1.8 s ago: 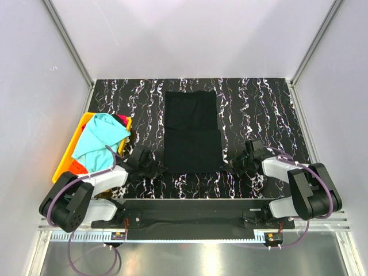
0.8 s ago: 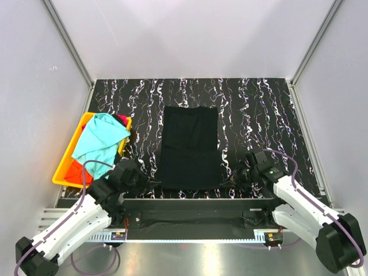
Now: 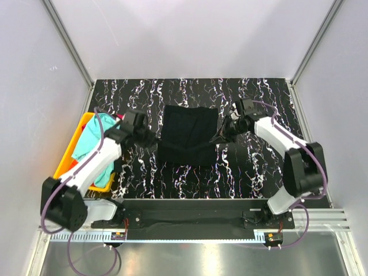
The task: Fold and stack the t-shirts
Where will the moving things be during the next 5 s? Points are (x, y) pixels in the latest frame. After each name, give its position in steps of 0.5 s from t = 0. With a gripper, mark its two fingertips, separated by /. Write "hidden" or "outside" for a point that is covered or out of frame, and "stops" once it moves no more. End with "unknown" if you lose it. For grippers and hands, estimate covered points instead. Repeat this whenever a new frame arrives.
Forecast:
black t-shirt: (189, 136) (187, 123) (189, 125) (192, 149) (193, 154) (191, 144) (192, 136) (195, 134) (195, 133) (197, 136) (198, 138)
robot's left gripper: (159, 139)/(159, 139) (161, 112)/(161, 112) (156, 135)/(156, 135) (158, 168)/(158, 168) (159, 160)/(159, 160) (164, 114)/(164, 114) (172, 105)/(172, 105) (170, 100)/(175, 96) (163, 117)/(169, 114) (167, 143)/(173, 141) (159, 124)/(165, 121)
robot's right gripper: (211, 142)/(211, 142) (209, 120)/(209, 120) (214, 141)/(214, 141) (221, 176)/(221, 176) (221, 171)/(221, 171) (219, 132)/(219, 132) (223, 126)/(223, 126) (234, 113)/(239, 120) (224, 120)/(233, 128) (218, 140)/(228, 148) (220, 123)/(228, 129)

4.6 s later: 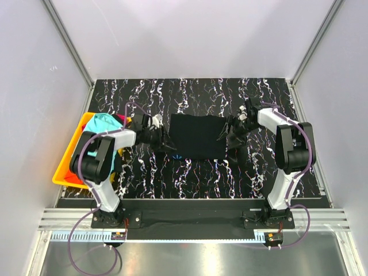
black t-shirt: (198, 137) (198, 138) (198, 138) (198, 138) (198, 138) (199, 131) stops
robot's left gripper: (170, 150)/(176, 147) (161, 117)/(166, 114) (171, 119)/(177, 116) (174, 117)/(177, 115) (176, 116)/(176, 116) (178, 103)/(179, 102) (173, 105)/(176, 104) (180, 110)/(182, 109) (173, 109)/(177, 107) (173, 121)/(177, 121) (157, 145)/(161, 145)
robot's right gripper: (218, 139)/(229, 147) (221, 118)/(226, 122) (221, 115)/(226, 119) (221, 117)/(225, 120) (223, 119)/(223, 119) (225, 109)/(230, 112) (230, 110)/(237, 114) (219, 115)/(219, 115) (234, 110)/(241, 118) (231, 114)/(240, 122) (229, 115)/(233, 119)

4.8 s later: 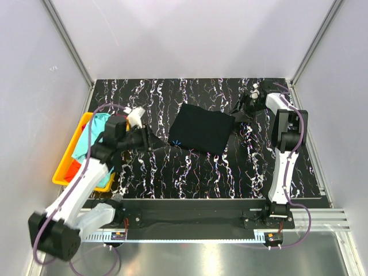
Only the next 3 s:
black t-shirt: (201, 129) (200, 129) (234, 139) (260, 150) (277, 161) (285, 168) (285, 168)
robot's left gripper: (162, 144)/(166, 144) (151, 155)/(155, 155) (152, 166)/(155, 167) (158, 172)/(160, 174) (162, 175)/(164, 178) (161, 176)/(163, 179) (161, 179)/(164, 181)
robot's right gripper: (229, 114)/(237, 121) (230, 120)/(230, 120) (254, 140)/(254, 140) (294, 163)/(294, 163) (316, 179)/(316, 179) (320, 180)/(321, 188) (281, 126)/(296, 141)

